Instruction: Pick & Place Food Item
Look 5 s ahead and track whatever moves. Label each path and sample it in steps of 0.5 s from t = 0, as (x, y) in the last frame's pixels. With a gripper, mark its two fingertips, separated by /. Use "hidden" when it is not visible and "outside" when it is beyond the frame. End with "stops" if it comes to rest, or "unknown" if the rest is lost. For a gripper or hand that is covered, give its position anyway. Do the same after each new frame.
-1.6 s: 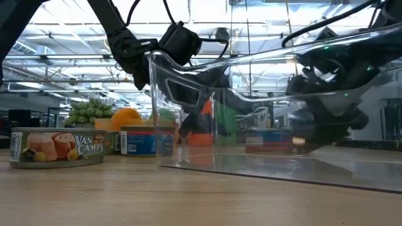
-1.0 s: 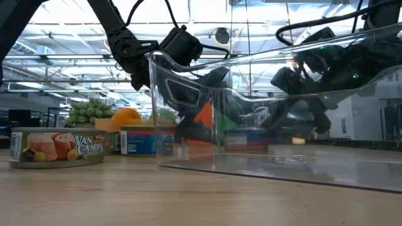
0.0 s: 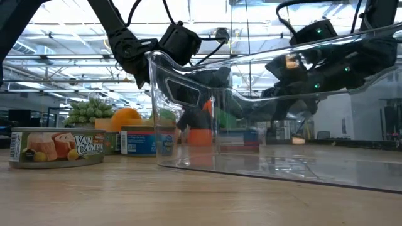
blue and pink salmon can: (239, 141) (241, 141) (243, 141) (234, 140) (230, 140) (236, 140) (236, 140) (228, 140) (234, 140) (223, 140) (204, 140)
robot's left gripper: (226, 129)/(242, 115) (208, 124)/(222, 109) (210, 147)/(229, 131) (217, 141)/(235, 123) (205, 132)/(217, 112) (202, 142)/(219, 128) (211, 148)/(229, 135) (214, 139)/(228, 117) (198, 151)/(219, 130) (215, 143)/(234, 122) (238, 118)/(250, 91)
robot's right gripper: (249, 119)/(244, 117) (252, 109)/(253, 114) (265, 138)/(266, 139) (244, 119)/(244, 119) (249, 123)/(249, 123) (256, 130)/(256, 130) (250, 130)/(251, 131) (253, 133)/(251, 132) (264, 144)/(259, 142) (242, 155)/(240, 151) (235, 149)/(234, 143)

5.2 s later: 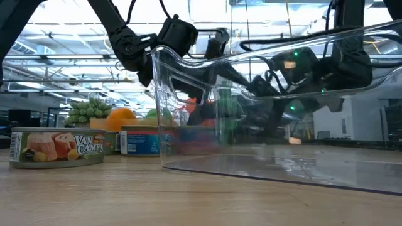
blue and pink salmon can: (196, 140) (192, 140) (192, 140) (198, 140) (204, 140) (207, 140) (221, 137) (256, 131) (266, 130) (266, 130) (255, 131)
blue can with red stripe: (148, 141) (142, 141) (142, 141) (156, 141) (170, 141) (179, 141) (184, 140) (196, 140) stops
robot's left gripper: (240, 115)/(251, 87) (227, 97)/(233, 67) (161, 125)/(172, 119) (167, 139)/(175, 136) (187, 142)/(197, 139) (188, 141)/(198, 138) (187, 141)/(198, 138) (206, 130)/(217, 124) (205, 129)/(216, 124) (202, 128)/(213, 125) (201, 128)/(214, 125)
robot's right gripper: (230, 141)/(231, 136) (231, 142)/(233, 138) (232, 144)/(233, 139) (230, 144)/(225, 144) (223, 146)/(220, 142) (217, 141)/(216, 136) (217, 135)/(216, 130) (211, 105)/(209, 105) (241, 87)/(245, 92) (252, 95)/(265, 104) (252, 113)/(268, 119)

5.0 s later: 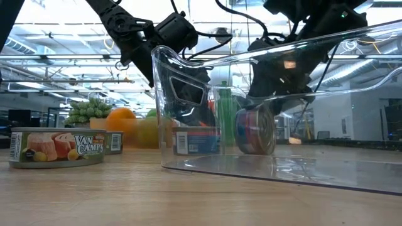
blue and pink salmon can: (255, 131) (252, 130) (249, 129) (249, 129) (249, 129) (242, 129) (241, 129) (241, 129) (243, 129) (246, 129) (247, 128)
robot's left gripper: (201, 128)/(214, 125) (201, 128)/(214, 125) (200, 129)/(212, 127) (197, 132)/(212, 127) (211, 121)/(227, 108) (218, 118)/(232, 101) (232, 102)/(239, 77) (220, 113)/(232, 93) (232, 108)/(239, 83) (230, 111)/(235, 87) (225, 81)/(229, 59)
robot's right gripper: (252, 113)/(268, 119) (244, 109)/(254, 111) (243, 96)/(243, 95) (263, 87)/(252, 92) (262, 118)/(246, 117) (249, 112)/(236, 111) (251, 115)/(237, 113) (248, 116)/(236, 114) (248, 116)/(235, 114) (253, 117)/(239, 116) (258, 125)/(248, 125)

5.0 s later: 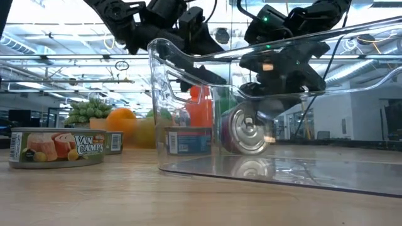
blue and pink salmon can: (247, 128) (236, 83) (287, 33) (335, 98) (313, 144) stops
blue can with red stripe: (189, 141) (189, 141) (189, 141) (189, 141) (189, 141) (189, 141) (189, 141) (211, 141) (234, 141) (249, 141) (252, 141)
robot's left gripper: (225, 81)/(229, 59) (200, 90)/(212, 78) (199, 93)/(210, 82) (198, 94)/(209, 83) (184, 93)/(196, 84) (114, 100)/(129, 99) (148, 128)/(166, 119) (183, 148)/(201, 135) (223, 142)/(236, 126) (217, 120)/(228, 106) (214, 122)/(226, 110)
robot's right gripper: (258, 125)/(248, 125) (245, 77)/(241, 80) (301, 28)/(282, 54) (347, 71)/(305, 103) (305, 52)/(270, 75) (265, 47)/(257, 53) (242, 89)/(246, 95) (242, 106)/(245, 112) (261, 120)/(267, 125) (262, 122)/(270, 127) (266, 128)/(275, 131)

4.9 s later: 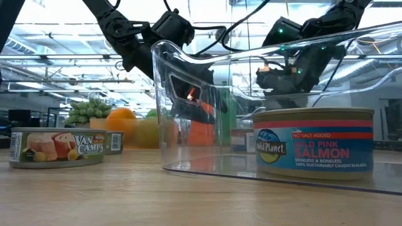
robot's left gripper: (214, 122)/(226, 110) (213, 123)/(225, 111) (212, 124)/(225, 112) (213, 123)/(225, 111) (213, 123)/(225, 111) (211, 125)/(224, 113) (211, 125)/(224, 113) (211, 126)/(223, 115) stops
robot's right gripper: (265, 129)/(273, 132) (281, 133)/(290, 132) (293, 129)/(301, 129) (283, 112)/(289, 118) (291, 119)/(295, 119) (293, 128)/(298, 125) (304, 135)/(308, 127) (311, 136)/(316, 127) (299, 123)/(299, 119) (281, 132)/(280, 127) (276, 131)/(275, 130)

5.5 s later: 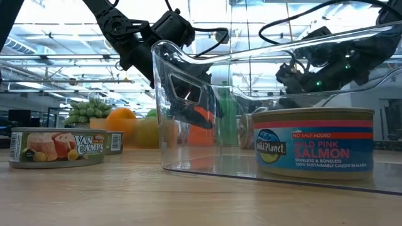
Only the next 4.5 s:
blue can with red stripe: (256, 131) (256, 131) (252, 131) (249, 131) (249, 127) (247, 106) (246, 85) (245, 67) (245, 48) (239, 38)
robot's left gripper: (210, 127)/(222, 115) (210, 127)/(222, 115) (210, 127)/(222, 115) (210, 127)/(223, 116) (210, 127)/(223, 116) (208, 128)/(221, 117) (207, 123)/(217, 113) (222, 60)/(229, 45) (223, 55)/(231, 39) (233, 43)/(236, 22)
robot's right gripper: (264, 118)/(266, 120) (262, 119)/(271, 122) (243, 128)/(256, 132) (236, 130)/(250, 133) (242, 131)/(257, 134) (245, 133)/(256, 135) (241, 100)/(247, 105) (255, 68)/(255, 73) (253, 49)/(251, 58) (250, 36)/(244, 47)

